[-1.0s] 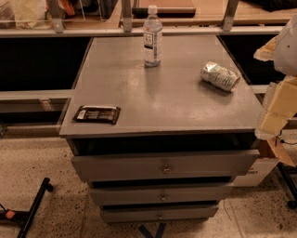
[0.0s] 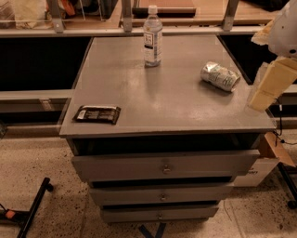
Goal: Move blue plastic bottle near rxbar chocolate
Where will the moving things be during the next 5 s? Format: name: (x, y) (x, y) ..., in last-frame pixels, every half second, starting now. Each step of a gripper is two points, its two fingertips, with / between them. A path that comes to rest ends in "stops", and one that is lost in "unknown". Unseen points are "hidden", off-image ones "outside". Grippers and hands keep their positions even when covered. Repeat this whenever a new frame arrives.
robot gripper: (253, 110)/(253, 40) (225, 85)/(238, 25) (199, 66)/(223, 19) (187, 63)/(213, 21) (176, 59)/(202, 22) (166, 54)/(190, 22) (156, 50)/(181, 22) (148, 46)/(173, 22) (140, 42)/(164, 22) (139, 37)/(152, 26) (139, 36)/(150, 26)

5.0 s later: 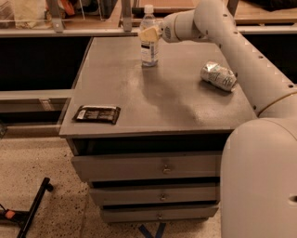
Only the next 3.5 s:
clear plastic water bottle: (149, 38) (149, 37) (144, 40) (136, 51) (127, 58) (122, 63) (121, 68) (120, 71)
robot gripper: (139, 36)/(150, 26) (138, 35)/(148, 25) (133, 39)/(143, 28) (126, 52)/(135, 39) (118, 62)/(127, 43) (114, 70)/(121, 46) (114, 78)/(120, 50) (114, 84)/(119, 53)

